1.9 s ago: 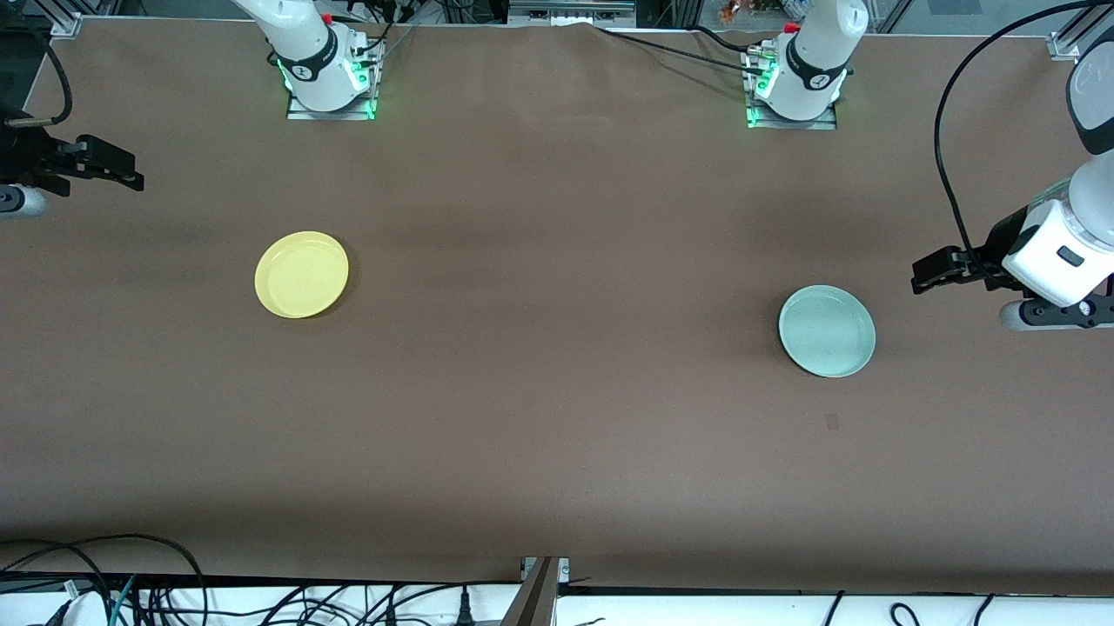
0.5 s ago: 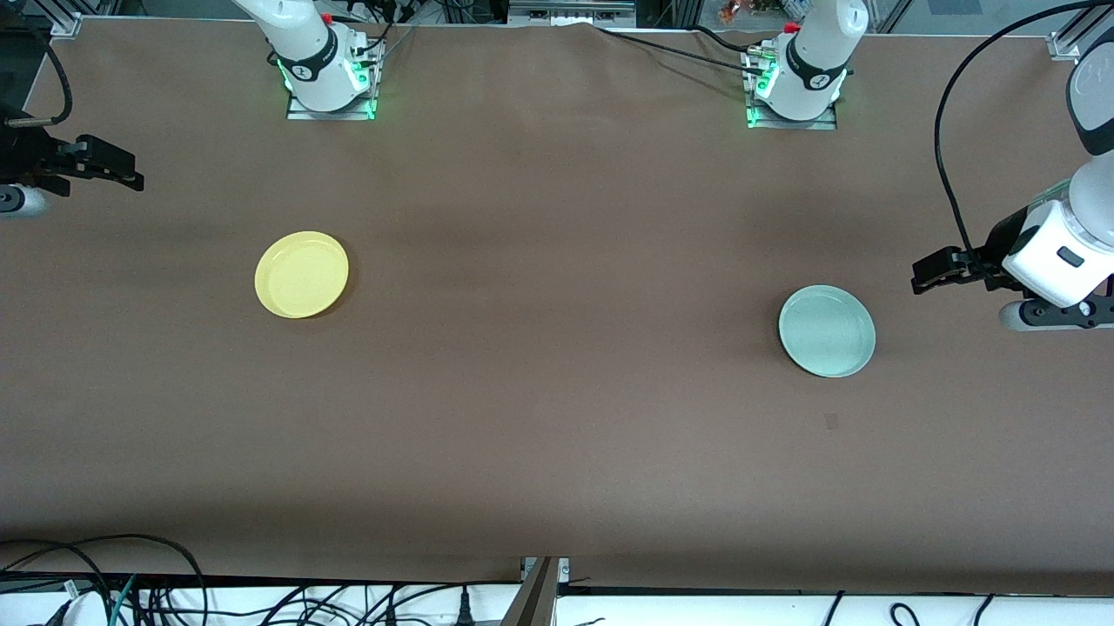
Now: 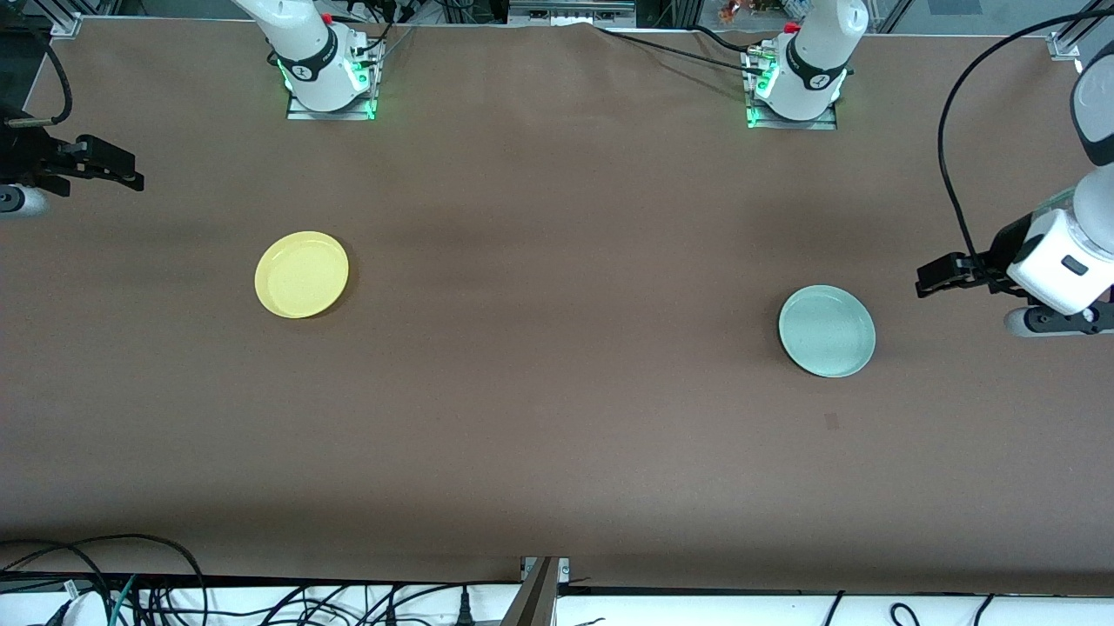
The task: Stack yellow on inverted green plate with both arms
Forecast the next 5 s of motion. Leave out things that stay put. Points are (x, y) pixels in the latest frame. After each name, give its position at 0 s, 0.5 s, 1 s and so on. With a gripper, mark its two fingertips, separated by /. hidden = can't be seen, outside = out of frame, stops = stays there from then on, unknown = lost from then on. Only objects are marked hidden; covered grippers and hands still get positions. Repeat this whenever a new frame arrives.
robot's left gripper: (920, 290)/(986, 287) (963, 313)/(1023, 315) (934, 340)/(988, 342) (907, 358)/(954, 358) (884, 362)/(926, 359) (869, 356)/(910, 354) (853, 343)/(893, 341) (852, 340)/(885, 339) (859, 338)/(870, 338) (865, 338)/(866, 338) (876, 349)/(877, 349)

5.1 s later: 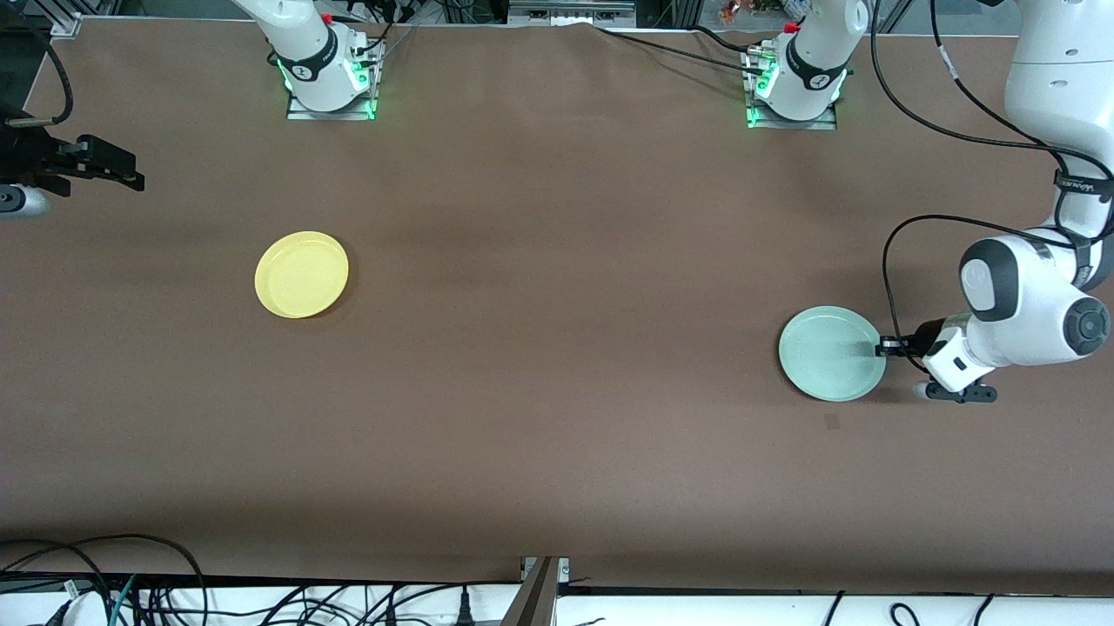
green plate: (832, 353) (805, 380) (743, 388) (709, 416) (680, 431) (664, 422) (637, 400) (614, 382) (594, 366) (582, 365) (580, 365)
robot's left gripper: (878, 352)/(879, 352) (859, 384)/(860, 384) (800, 398)/(802, 398) (768, 420)/(770, 421) (717, 430)/(718, 431) (690, 423)/(691, 423) (662, 393)/(662, 393) (615, 352)/(616, 352) (586, 325)/(587, 325) (551, 296)/(567, 296) (537, 304)/(577, 304)

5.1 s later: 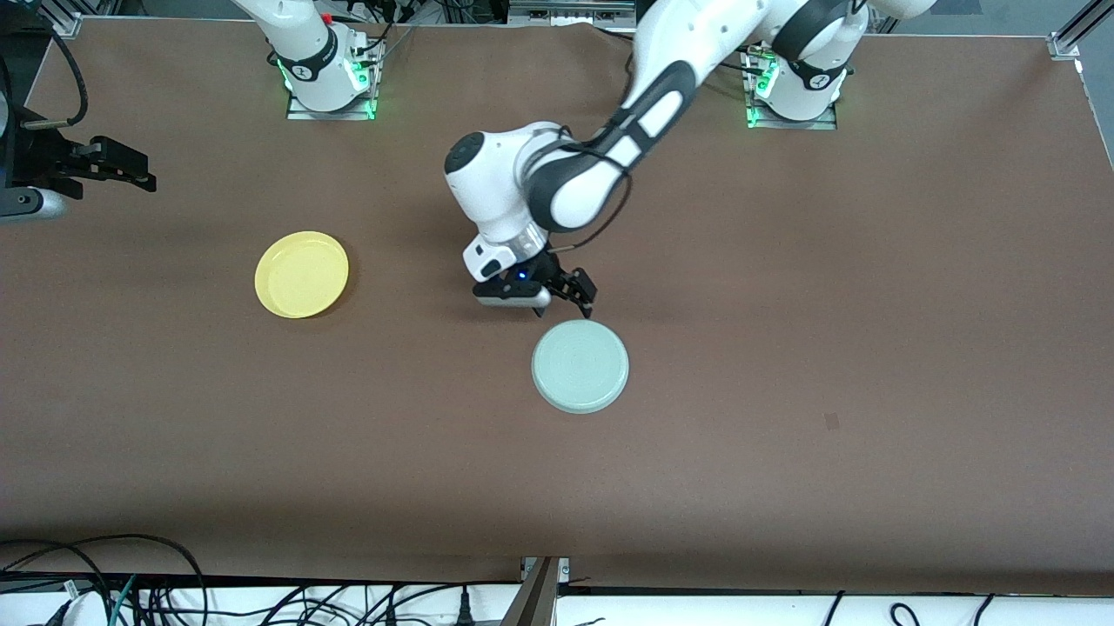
yellow plate: (301, 275) (301, 275) (301, 275) (301, 275) (301, 275) (302, 278) (324, 301) (384, 325) (466, 339) (549, 352) (594, 360)
robot's left gripper: (545, 312)/(588, 314) (659, 340)/(722, 336) (840, 328)/(909, 326) (927, 287)/(998, 288) (926, 271)/(997, 273) (925, 272)/(995, 274) (937, 275)/(1007, 275) stops
robot's right gripper: (83, 191)/(149, 185) (79, 205)/(145, 202) (145, 266)/(197, 267) (219, 267)/(260, 269) (257, 274)/(273, 275) (261, 275)/(265, 275) (257, 285)/(258, 285) (361, 319)/(362, 320) (517, 350)/(518, 351) (553, 329)/(559, 333) (507, 335)/(539, 358)

